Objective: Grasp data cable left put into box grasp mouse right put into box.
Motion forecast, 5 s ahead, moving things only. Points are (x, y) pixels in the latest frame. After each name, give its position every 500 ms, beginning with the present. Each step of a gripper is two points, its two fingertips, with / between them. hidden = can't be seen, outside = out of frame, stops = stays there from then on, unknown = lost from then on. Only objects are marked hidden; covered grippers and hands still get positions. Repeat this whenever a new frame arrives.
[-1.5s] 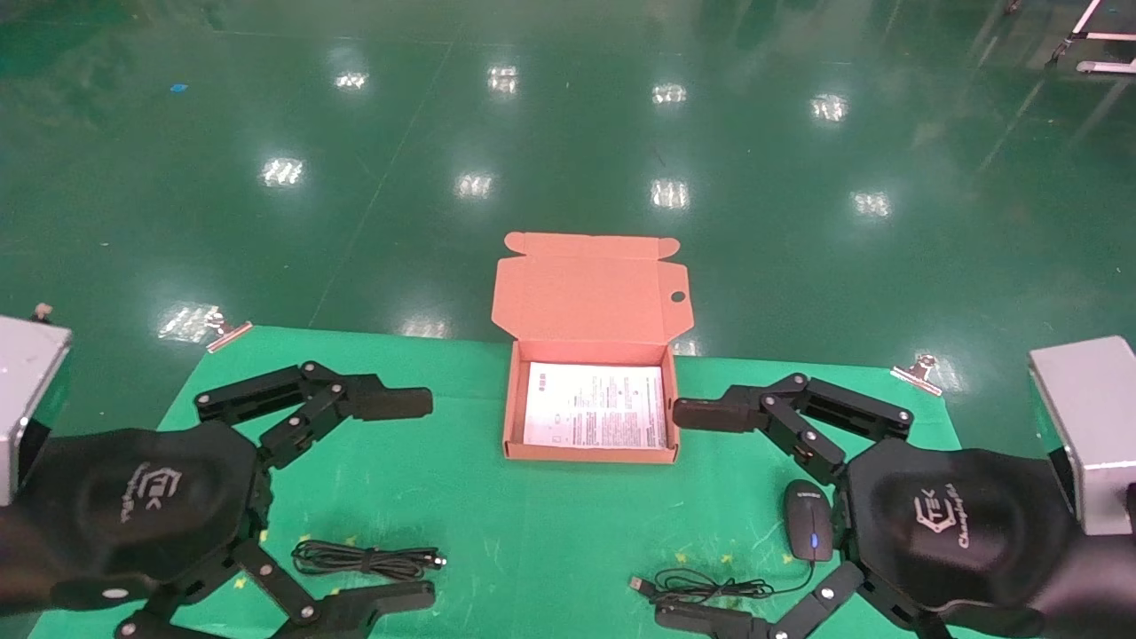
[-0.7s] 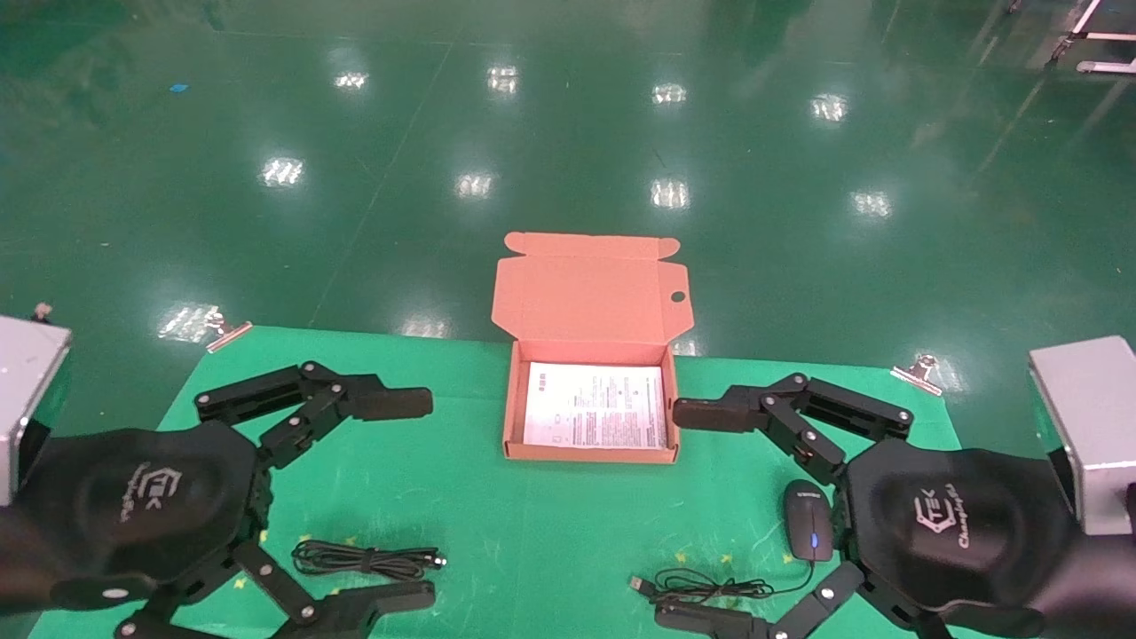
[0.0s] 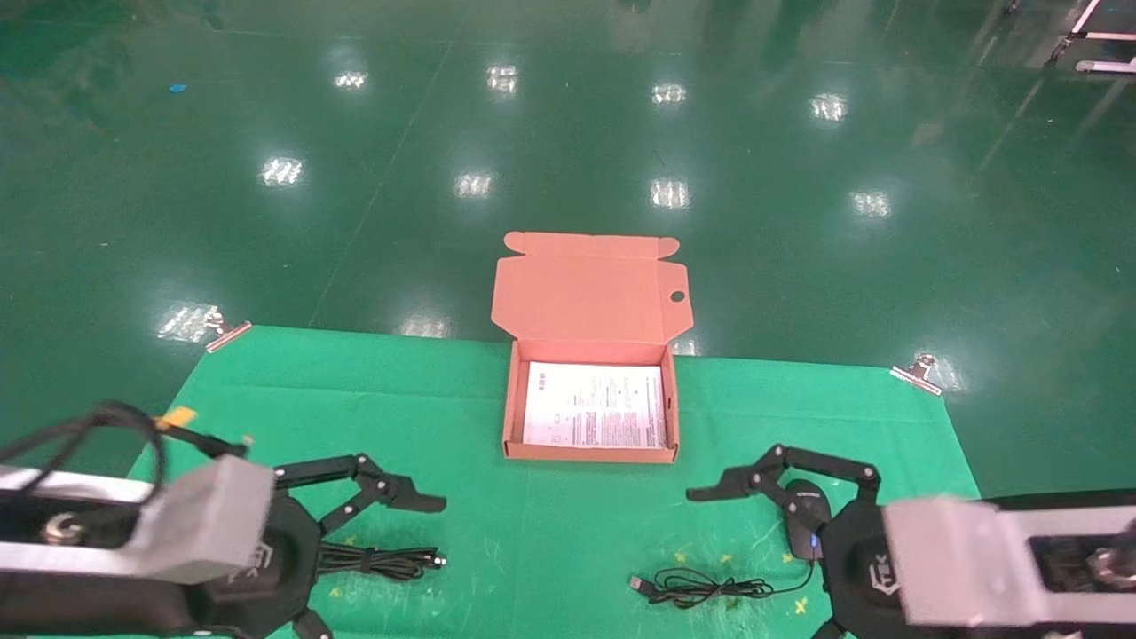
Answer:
black bundled data cable: (366, 559) (366, 559) (366, 559) (366, 559) (366, 559) (366, 559) (366, 559) (366, 559) (368, 556) (367, 538) (348, 483)
black wired mouse: (808, 520) (808, 520) (808, 520) (808, 520) (808, 520) (808, 520) (808, 520) (808, 520) (808, 520) (809, 510) (814, 461)
robot's left gripper: outside/(431, 535) (360, 634)/(388, 540) (337, 619)/(359, 536) (341, 608)/(351, 532) (349, 593)/(351, 522) (349, 596)/(350, 527) (348, 598)/(348, 531) (350, 593)/(350, 537) (354, 579)/(354, 552) (349, 566)/(349, 556) (333, 506)/(333, 497)
robot's right gripper: outside/(712, 535) outside/(751, 552) outside/(756, 558) outside/(740, 573) outside/(723, 571) outside/(724, 568) outside/(725, 568) (748, 635)/(725, 574) (739, 620)/(727, 589) (737, 594)/(733, 585) (776, 471)/(775, 466)

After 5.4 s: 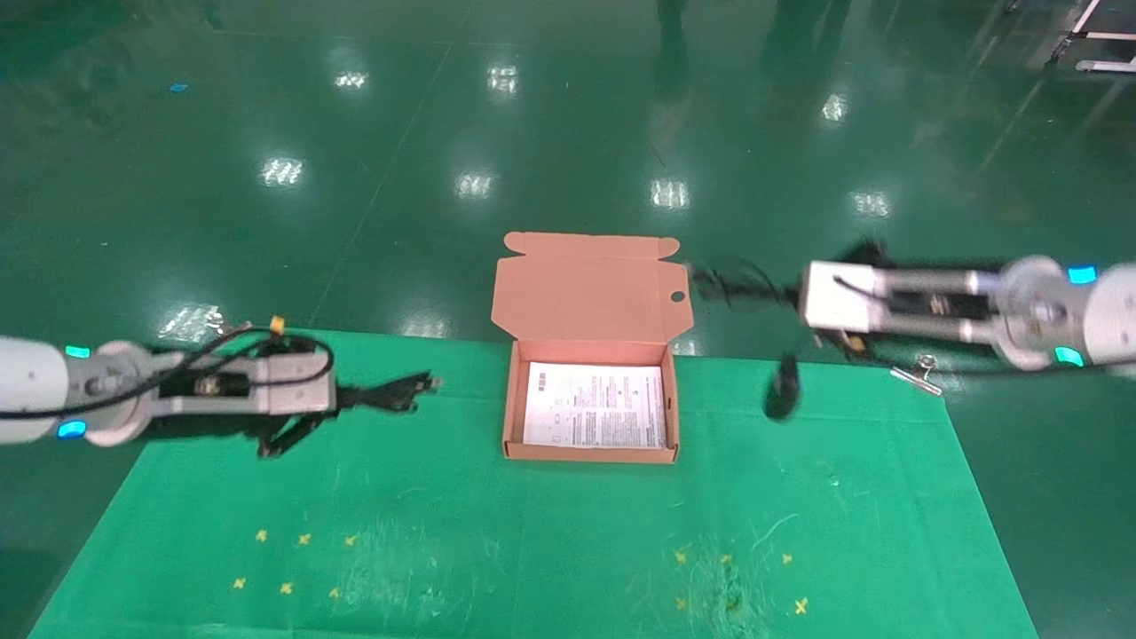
black bundled data cable: (359, 398) (405, 264) (406, 220) (380, 273) (358, 297) (337, 314) (337, 314) (337, 314) (406, 330) (493, 350) (560, 360)
black wired mouse: (783, 389) (660, 250) (627, 249) (606, 297) (580, 353) (552, 410) (570, 427) (567, 428) (571, 429) stops
robot's left gripper: (343, 401)/(343, 392) (378, 280)/(377, 270) (378, 251)/(377, 241) (342, 309)/(341, 300) (312, 333)/(311, 324) (310, 334)/(310, 325) (310, 334)/(309, 325) (311, 334)/(310, 326) (373, 350)/(372, 341) (484, 359)/(484, 352) (542, 366)/(542, 358)
robot's right gripper: (765, 306)/(765, 301) (658, 161)/(658, 155) (618, 145)/(619, 138) (580, 217)/(580, 212) (548, 286)/(548, 281) (551, 343)/(552, 338) (588, 371)/(589, 367) (594, 384)/(595, 379) (619, 371)/(623, 354) (718, 333)/(732, 286) (762, 327)/(785, 263)

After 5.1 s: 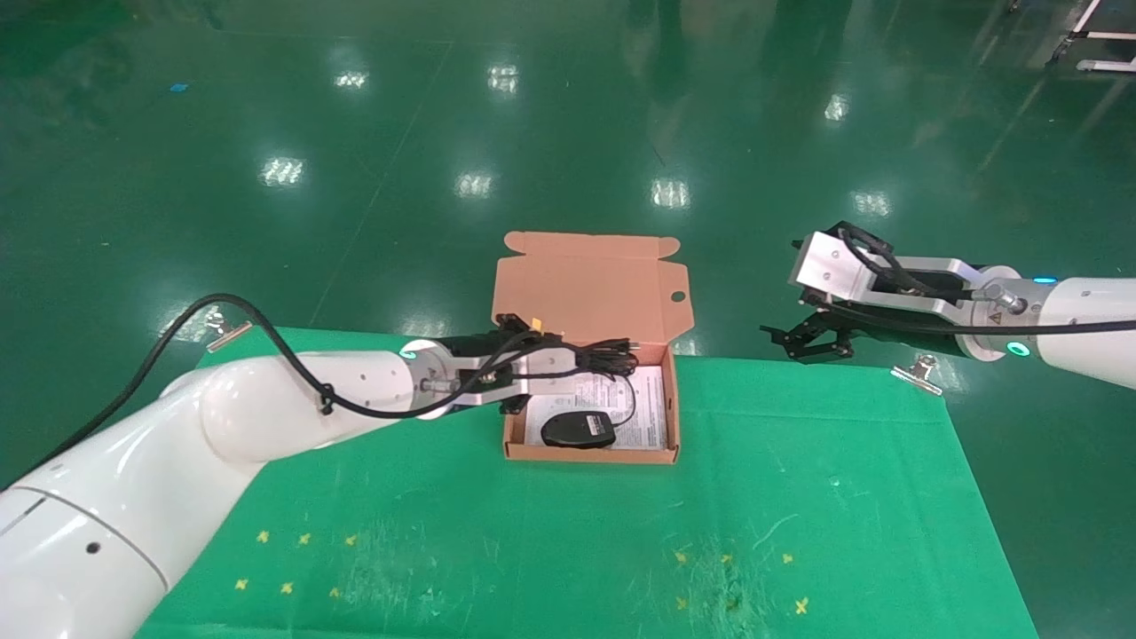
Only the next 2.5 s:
black bundled data cable: (572, 362) (579, 369) (564, 390) stops
robot's left gripper: (549, 367)/(550, 359) (560, 374)/(560, 366) (551, 364)/(551, 343) (506, 278)/(498, 232) (507, 322)/(486, 261) (516, 363)/(486, 298)
robot's right gripper: (765, 327)/(789, 262) (767, 329)/(792, 262) (767, 323)/(793, 256) (775, 285)/(801, 213) (742, 324)/(770, 253) (701, 373)/(732, 300)

